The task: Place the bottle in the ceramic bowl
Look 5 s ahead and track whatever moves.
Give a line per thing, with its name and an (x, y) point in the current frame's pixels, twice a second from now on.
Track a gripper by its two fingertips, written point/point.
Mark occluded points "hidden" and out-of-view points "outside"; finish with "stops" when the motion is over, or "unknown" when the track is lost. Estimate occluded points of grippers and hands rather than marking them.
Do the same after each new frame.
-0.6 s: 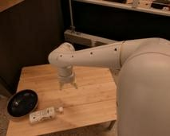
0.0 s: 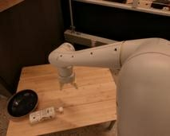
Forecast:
robot's right gripper: (58, 89)/(75, 87) (58, 89)/(75, 87) (58, 89)/(75, 87) (58, 89)/(75, 87) (56, 89)/(72, 85) (53, 95)/(66, 83) (53, 97)/(64, 83) (53, 96)/(62, 81) (58, 92)/(62, 77) (59, 91)/(61, 76) (56, 96)/(56, 81)

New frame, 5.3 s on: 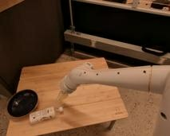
white labeled plastic bottle: (45, 115) (45, 115) (45, 115) (45, 115) (45, 115) (46, 114) (44, 109) (43, 103) (41, 97) (32, 96) (25, 99)
robot's right gripper: (55, 101)/(56, 85) (49, 110)/(48, 94) (48, 117)/(46, 101) (51, 121)/(48, 105) (51, 120)/(49, 107) (50, 114)/(50, 111) (57, 108)/(57, 107) (57, 98)/(57, 97) (47, 93)/(47, 92) (37, 92)/(36, 91) (30, 100)/(27, 91)

